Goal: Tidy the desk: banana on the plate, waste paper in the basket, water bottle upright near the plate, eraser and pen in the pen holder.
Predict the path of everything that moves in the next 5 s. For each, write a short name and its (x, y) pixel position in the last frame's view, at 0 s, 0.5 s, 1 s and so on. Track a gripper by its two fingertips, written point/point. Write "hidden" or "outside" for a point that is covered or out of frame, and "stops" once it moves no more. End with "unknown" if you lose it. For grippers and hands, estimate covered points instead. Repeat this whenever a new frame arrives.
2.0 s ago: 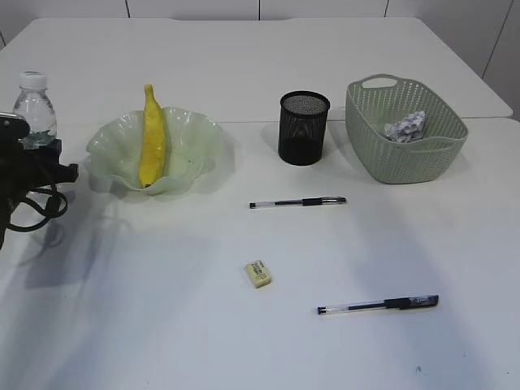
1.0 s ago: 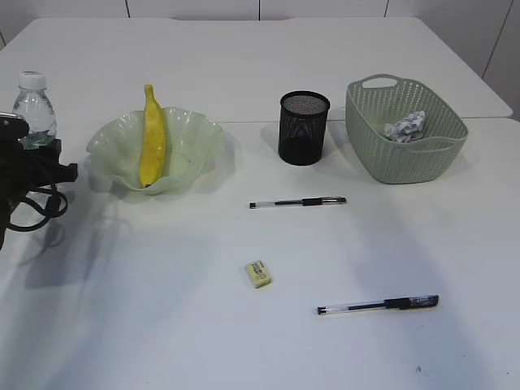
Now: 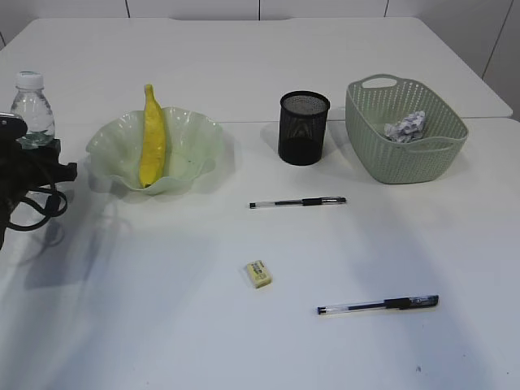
clear water bottle with green label: (37, 142) (36, 141) (33, 141) (33, 141) (32, 139) (30, 141) (27, 144) stops
robot's left gripper: (26, 143)/(54, 144) (25, 143)/(55, 144) (19, 144)/(51, 144) (18, 144)/(51, 144) (17, 140)/(53, 140) (16, 139)/(53, 138) (14, 133)/(51, 132) (11, 135)/(48, 133) (11, 135)/(48, 133) (12, 137)/(49, 135) (4, 129)/(45, 125)

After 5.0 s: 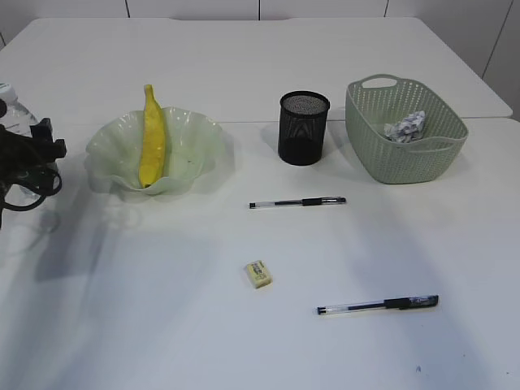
robot's left gripper: (4, 128)/(46, 125) (1, 136)/(44, 131) (2, 125)/(46, 121) outside/(43, 105) outside/(35, 78) outside/(19, 44) outside outside outside stops
robot's right gripper: outside outside outside outside outside outside outside outside outside outside (370, 57)/(406, 62)

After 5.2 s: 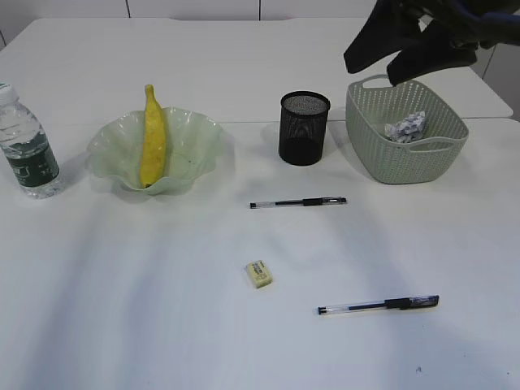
robot's right gripper: (350, 66)/(385, 76) (349, 75)/(384, 82) (330, 94)/(369, 93) (295, 138)/(333, 135) (269, 182)/(306, 176) (254, 218)/(290, 209) (249, 244)/(284, 234) (243, 265)/(278, 253) (242, 269)/(277, 256) (243, 273)/(278, 261) (246, 272)/(280, 258)

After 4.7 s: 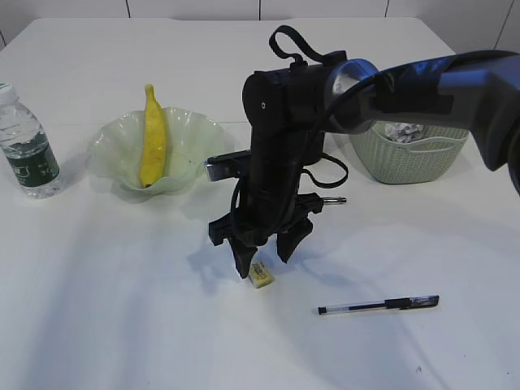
robot's right gripper: (244, 272)/(279, 259) (246, 271)/(280, 258) (242, 274)/(276, 259) (242, 273)/(276, 258) (241, 276)/(274, 261) (245, 275)/(278, 259) (250, 279)/(283, 262) (248, 280)/(282, 264) (247, 280)/(273, 270) stops

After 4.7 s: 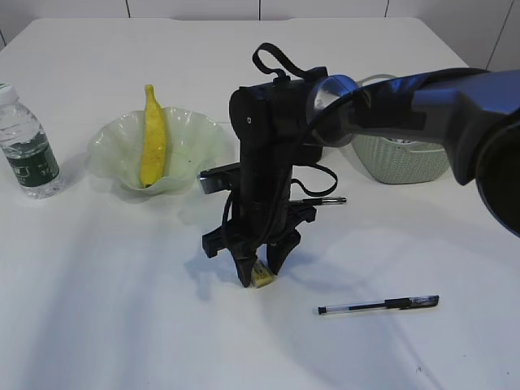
small yellow eraser: (259, 274) (259, 274) (260, 274) (259, 268) (253, 237) (246, 207) (245, 173) (270, 125) (294, 76) (302, 53) (305, 63)
robot's right gripper: (246, 281)/(271, 271) (253, 279)/(267, 272) (252, 278)/(266, 272) (250, 275)/(263, 269) (232, 233)/(246, 228) (239, 217)/(252, 212) (231, 174)/(245, 170) (265, 115)/(279, 113) (301, 75)/(315, 74) (291, 37)/(304, 38) (304, 63)/(317, 63)

